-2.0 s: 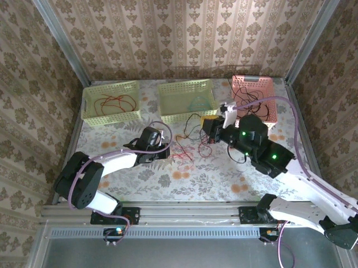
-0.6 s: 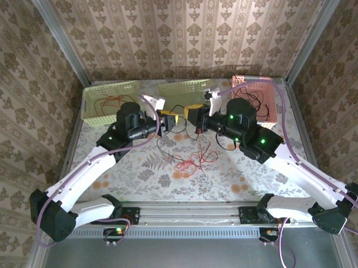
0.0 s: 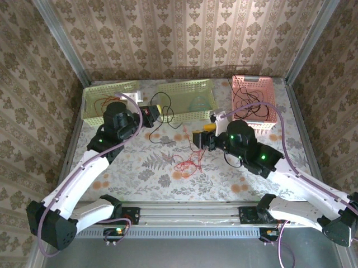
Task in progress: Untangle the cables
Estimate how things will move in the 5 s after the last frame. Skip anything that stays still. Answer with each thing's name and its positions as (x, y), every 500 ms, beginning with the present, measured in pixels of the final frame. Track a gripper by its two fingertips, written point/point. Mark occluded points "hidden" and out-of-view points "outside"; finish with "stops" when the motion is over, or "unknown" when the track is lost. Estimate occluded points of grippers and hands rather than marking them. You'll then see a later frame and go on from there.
black cable: (163, 118) (160, 117) (150, 116) (151, 117) (152, 116) (159, 114) (211, 114) (242, 84) (255, 81) (249, 103) (250, 105)
robot's left gripper: (159, 106)/(159, 106) (153, 107)/(153, 106) (142, 105)/(142, 105) (146, 107)/(146, 106) (146, 110)/(146, 110) (140, 111)/(140, 110) (144, 118)/(155, 112) (143, 131)/(154, 125) (143, 133)/(154, 127) (144, 134)/(155, 128) (163, 148)/(175, 144)
robot's right gripper: (193, 131)/(204, 126) (181, 139)/(194, 131) (200, 143)/(201, 143) (170, 130)/(181, 123) (146, 131)/(148, 130) (178, 129)/(178, 129) (198, 101)/(198, 101) (247, 56)/(247, 56) (258, 50)/(258, 50) (250, 79)/(260, 83) (202, 135)/(211, 133)

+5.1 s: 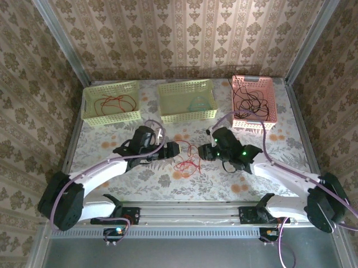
short red cable: (197, 151) (197, 151) (195, 151) (169, 100) (138, 97) (116, 96) (117, 100) (117, 103) stops
long thin red cable: (187, 165) (187, 165) (185, 165) (195, 162) (196, 160) (196, 160) (193, 153) (190, 146) (192, 155) (186, 156) (175, 146)
robot's left gripper: (168, 152)/(179, 149) (187, 147)/(193, 147) (185, 142)/(185, 142) (151, 103)/(152, 103) (125, 98)/(125, 98) (107, 86)/(110, 82) (123, 99)/(132, 93) (174, 134)/(187, 137) (178, 128)/(189, 140) (186, 137)/(187, 138) (173, 128)/(173, 128)
robot's right gripper: (201, 148)/(209, 146) (200, 157)/(209, 156) (202, 161)/(203, 161) (215, 158)/(215, 158) (214, 153)/(214, 153) (213, 152)/(214, 152) (215, 150)/(215, 150) (204, 131)/(204, 131) (194, 130)/(195, 129) (192, 133)/(192, 133) (200, 133)/(200, 133)

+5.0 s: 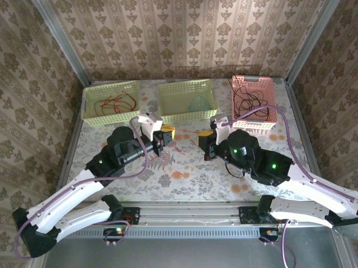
long thin red cable: (175, 146) (174, 146) (146, 108) (138, 91) (122, 67) (112, 85) (119, 102) stops
robot's left gripper: (173, 128)/(173, 128) (172, 118)/(172, 118) (148, 81)/(148, 81) (126, 50)/(127, 50) (104, 34)/(105, 34) (100, 45)/(101, 45) (86, 64)/(101, 55) (121, 83)/(132, 76) (132, 101)/(154, 102) (126, 128)/(148, 132) (101, 134)/(122, 133)
robot's right gripper: (200, 133)/(200, 133) (200, 131)/(202, 130) (210, 135)/(221, 130) (210, 134)/(223, 129) (209, 136)/(222, 133) (210, 136)/(222, 133) (210, 136)/(223, 133) (214, 136)/(226, 133) (220, 124)/(242, 122) (217, 137)/(237, 134) (222, 139)/(242, 131)

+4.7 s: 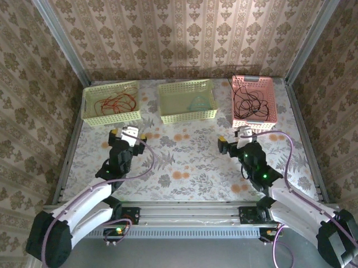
robot's left gripper: (118, 130)/(140, 134) (106, 135)/(126, 135) (108, 126)/(127, 126) stops
robot's right gripper: (223, 135)/(244, 131) (221, 140)/(240, 131) (222, 142)/(241, 132) (227, 137)/(246, 128) (233, 128)/(253, 124) (233, 126)/(253, 122) (236, 122)/(256, 119) (238, 122)/(258, 121) stops

